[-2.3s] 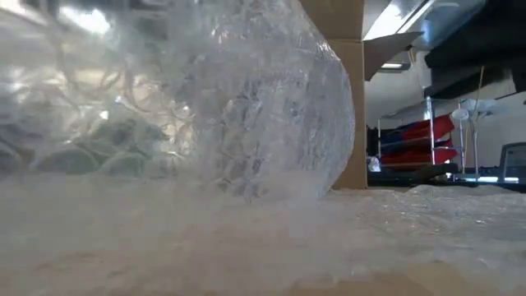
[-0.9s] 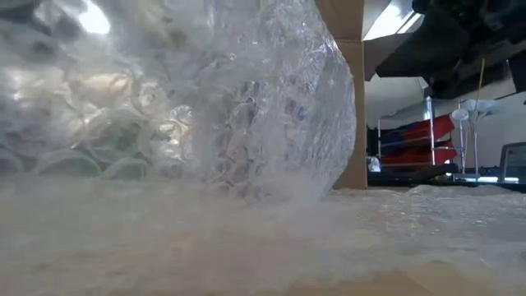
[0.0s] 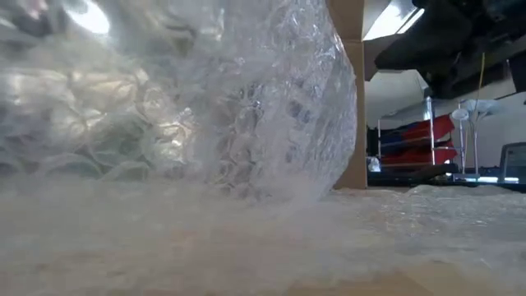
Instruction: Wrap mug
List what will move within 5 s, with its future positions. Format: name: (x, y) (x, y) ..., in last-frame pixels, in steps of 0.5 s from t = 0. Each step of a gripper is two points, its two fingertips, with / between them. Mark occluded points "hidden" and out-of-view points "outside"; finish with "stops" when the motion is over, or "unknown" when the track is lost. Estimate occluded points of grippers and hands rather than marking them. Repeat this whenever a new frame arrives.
clear bubble wrap sheet: (218, 154) (219, 153) (222, 148) (229, 134) (248, 122) (265, 112) (264, 118) (269, 136) (287, 162) (292, 172) (294, 176)
left gripper: outside outside (42, 89)/(37, 97) (68, 95)/(63, 104) (86, 89)/(82, 97) outside outside (140, 82)/(131, 89) outside outside outside

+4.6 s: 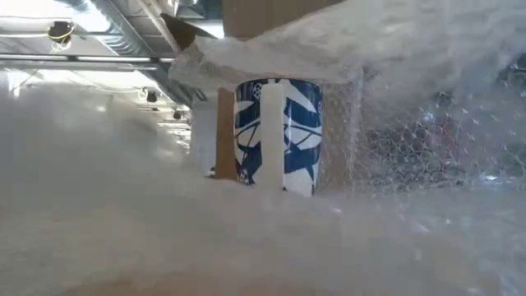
clear bubble wrap sheet: (292, 173) (294, 177) (308, 187) (275, 140) (291, 165) (306, 191) stops

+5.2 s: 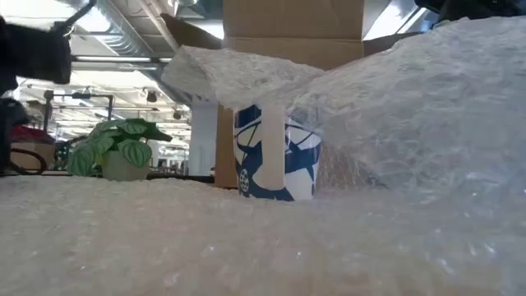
clear bubble wrap sheet: (306, 192) (301, 190) (296, 187) (302, 176) (308, 164) (303, 182) (298, 199) stops
left gripper: (4, 173)/(0, 174) (22, 153)/(16, 155) (39, 133)/(31, 136) (88, 73)/(79, 76) (136, 12)/(127, 16) outside outside outside outside outside outside
right gripper: (386, 62)/(390, 68) (386, 62)/(390, 68) (386, 62)/(390, 68) (386, 63)/(390, 69) (386, 64)/(390, 70) (366, 76)/(371, 81) (345, 87)/(352, 93) stops

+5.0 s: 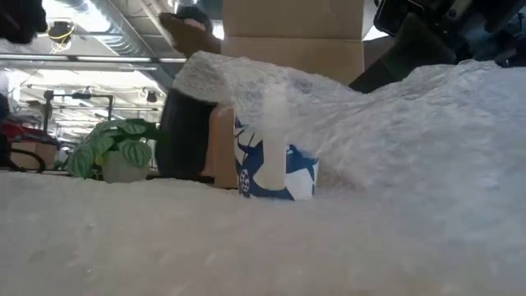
clear bubble wrap sheet: (298, 199) (296, 196) (275, 115) (280, 115) (284, 113) (325, 111) (325, 111) (314, 114) (286, 115) (263, 151) (259, 160)
left gripper: outside outside outside outside outside outside outside (242, 41)/(234, 45) (219, 51)/(211, 54) (252, 50)/(242, 55) outside
right gripper: (346, 88)/(353, 94) (348, 88)/(353, 94) (348, 88)/(353, 94) (348, 88)/(353, 94) (348, 88)/(353, 94) (348, 88)/(353, 94) (348, 82)/(353, 88) (346, 69)/(351, 74) (339, 46)/(344, 52) (332, 29)/(336, 36) (339, 37)/(344, 43)

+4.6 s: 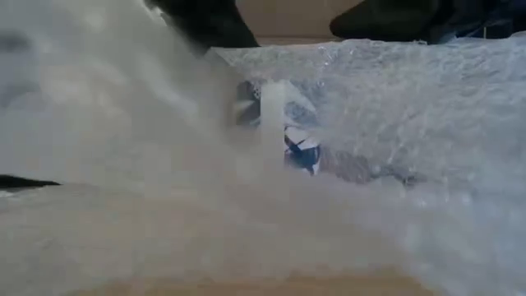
clear bubble wrap sheet: (259, 160) (259, 160) (259, 160) (259, 160) (263, 157) (267, 152) (269, 136) (270, 121) (272, 109) (276, 111) (279, 113)
left gripper: (261, 49)/(251, 54) outside outside outside outside outside outside outside outside outside (234, 37)/(222, 37)
right gripper: (330, 25)/(334, 34) (341, 40)/(346, 45) (340, 45)/(346, 50) (339, 48)/(345, 53) (341, 50)/(346, 55) (342, 52)/(348, 57) (342, 52)/(348, 57) (342, 52)/(348, 57) (342, 51)/(348, 56) (342, 48)/(348, 53) (342, 45)/(348, 50)

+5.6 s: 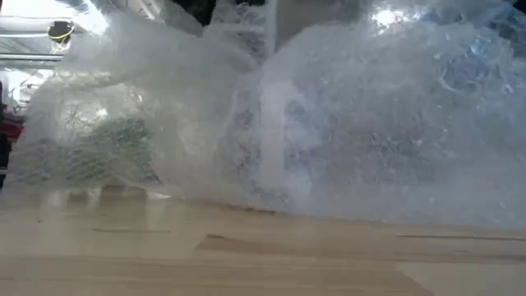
clear bubble wrap sheet: (279, 117) (278, 117) (278, 117) (268, 111) (305, 138) (306, 148) (303, 159) (308, 172) (304, 171) (300, 169) (300, 169)
left gripper: (222, 37)/(210, 37) (210, 28)/(198, 28) (217, 25)/(205, 25) outside (200, 26)/(164, 29) outside outside outside (141, 86)/(131, 94) (174, 114)/(168, 121) (188, 117)/(182, 123)
right gripper: (333, 29)/(339, 35) (288, 13)/(292, 22) (289, 36)/(296, 41) (299, 29)/(306, 37) (281, 34)/(293, 45) (277, 51)/(292, 56) (277, 72)/(295, 71) (279, 93)/(300, 93) (273, 95)/(294, 95) (264, 92)/(284, 92) (262, 92)/(283, 92)

